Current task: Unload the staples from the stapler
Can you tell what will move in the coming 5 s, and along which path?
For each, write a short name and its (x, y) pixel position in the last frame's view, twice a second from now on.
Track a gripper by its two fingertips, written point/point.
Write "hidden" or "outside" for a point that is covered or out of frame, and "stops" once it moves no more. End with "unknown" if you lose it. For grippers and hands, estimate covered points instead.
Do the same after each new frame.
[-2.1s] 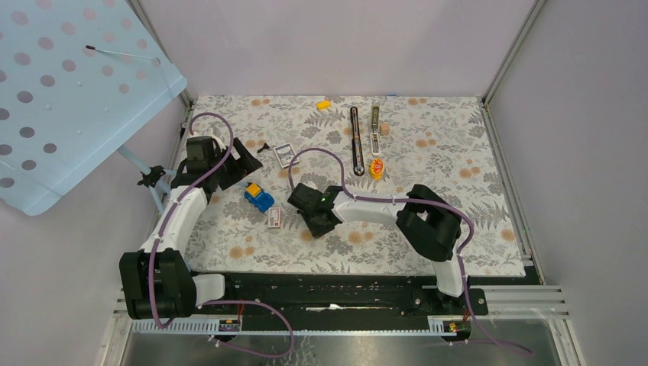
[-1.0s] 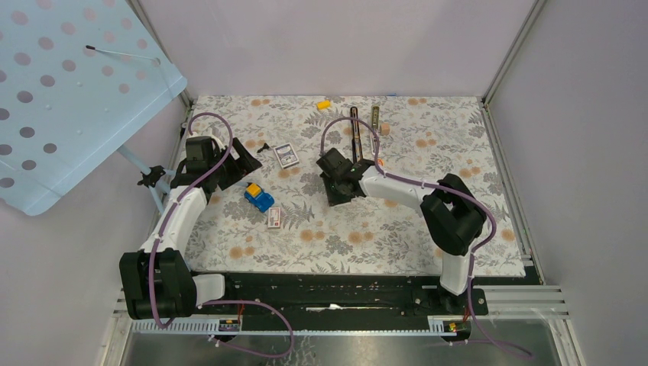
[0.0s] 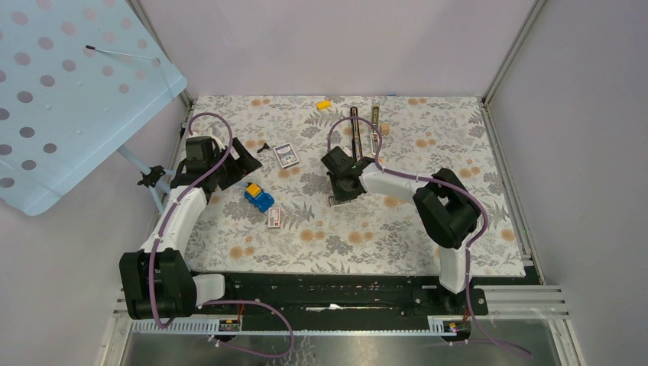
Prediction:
robot's left gripper: (241, 177)/(260, 164) (241, 177)/(260, 163) (240, 176)/(260, 163) (237, 179)/(257, 166) (218, 176)/(238, 159) (215, 187)/(234, 168) (237, 192)/(257, 176) (259, 203)/(281, 192) (264, 213)/(287, 203) (274, 212)/(297, 205) (289, 209)/(312, 205)
robot's right gripper: (340, 199)/(344, 198) (340, 198)/(345, 197) (339, 192)/(345, 190) (349, 182)/(357, 181) (352, 184)/(362, 182) (355, 181)/(368, 179) (355, 183)/(370, 181) (361, 184)/(378, 182) (364, 187)/(381, 185) stops

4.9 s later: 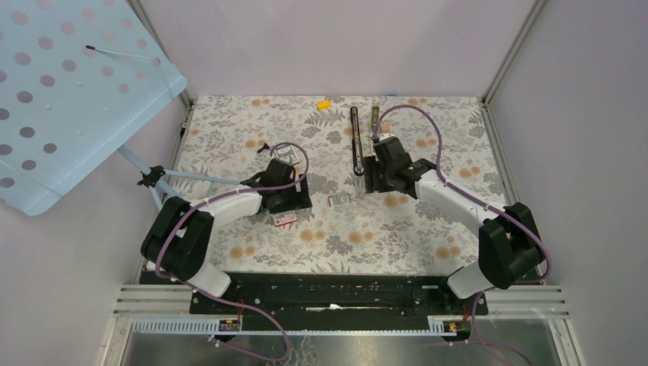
robot's left gripper: (288, 209)/(311, 205) (292, 189)/(317, 185) (256, 191)/(279, 179) (256, 205)/(277, 192) (256, 206)/(277, 192) (255, 206)/(275, 192) (256, 210)/(276, 196) (259, 211)/(279, 197) (264, 216)/(282, 203) (275, 223)/(292, 213) (280, 222)/(296, 212)
robot's right gripper: (367, 186)/(384, 184) (365, 186)/(386, 180) (347, 193)/(359, 170) (353, 198)/(347, 173) (349, 206)/(343, 184) (351, 207)/(345, 187) (349, 206)/(344, 190) (348, 204)/(345, 193) (349, 206)/(346, 197) (349, 208)/(347, 199) (345, 213)/(342, 204)

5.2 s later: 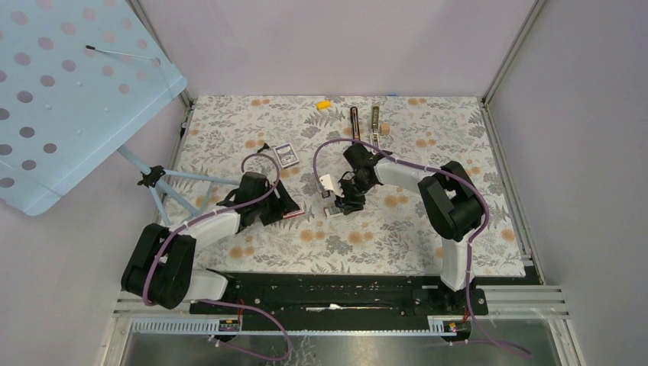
red and white staple box sleeve: (293, 211) (300, 210) stops
small tray of staples: (335, 210) (334, 206) (335, 208) (329, 214) (328, 213) (327, 212) (327, 211) (325, 210) (322, 208) stops
robot's left gripper: (282, 216)/(298, 207) (288, 209)/(304, 202) (294, 212)/(310, 205) (295, 212)/(309, 207) (294, 212)/(310, 206) (287, 210)/(304, 204) (289, 209)/(304, 204) (291, 209)/(305, 204) stops
robot's right gripper: (345, 213)/(342, 204) (343, 209)/(341, 200) (343, 212)/(342, 203) (339, 219)/(337, 209) (337, 216)/(335, 207) (338, 216)/(336, 207) (338, 214)/(336, 205) (334, 211)/(333, 202) (333, 211)/(331, 202) stops

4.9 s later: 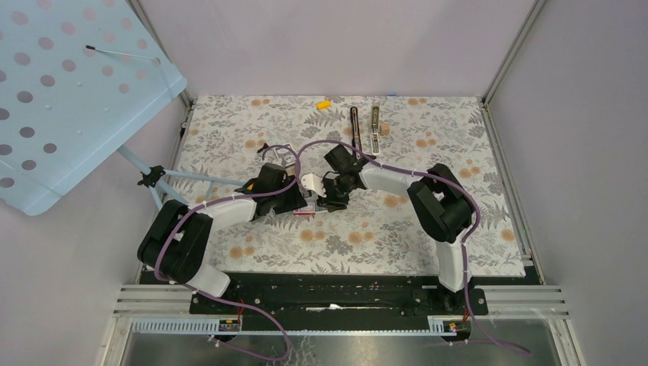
red and white staple box sleeve: (304, 209) (309, 211) (315, 212) (319, 213) stops
robot's left gripper: (294, 207)/(306, 204) (295, 207)/(307, 204) (290, 209)/(312, 202) (285, 210)/(310, 202) (271, 203)/(296, 193) (268, 200)/(293, 190) (277, 208)/(292, 202) (295, 215)/(295, 215) (305, 217)/(305, 217) (309, 217)/(309, 217) (311, 217)/(311, 217)
robot's right gripper: (329, 211)/(327, 201) (324, 211)/(323, 201) (329, 213)/(328, 204) (347, 225)/(346, 202) (353, 176)/(376, 162) (371, 171)/(387, 170) (367, 189)/(367, 189) (353, 203)/(353, 203) (351, 209)/(351, 209) (346, 212)/(346, 212) (343, 213)/(343, 213)

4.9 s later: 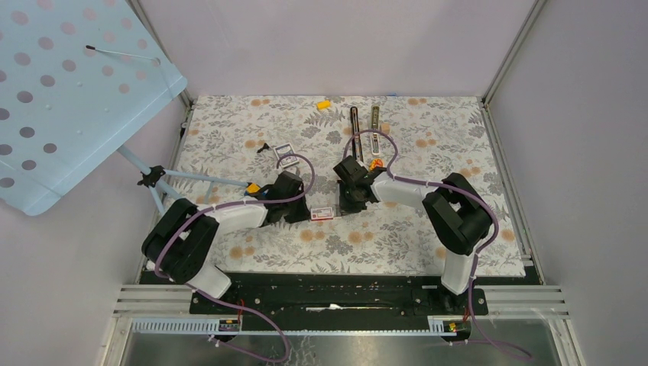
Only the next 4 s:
red and white staple box sleeve: (322, 213) (327, 213) (331, 213) stops
robot's left gripper: (311, 217)/(311, 217) (316, 216)/(316, 216) (319, 216)/(319, 216) (315, 216)/(321, 215) (297, 199)/(304, 197) (275, 176)/(295, 168) (243, 173)/(267, 158) (230, 178)/(255, 164) (230, 178)/(256, 166)
robot's right gripper: (344, 213)/(344, 213) (341, 214)/(341, 214) (343, 214)/(343, 214) (353, 214)/(353, 214) (367, 204)/(367, 204) (353, 196)/(369, 195) (379, 176)/(400, 181) (410, 159)/(433, 169) (412, 159)/(435, 169)

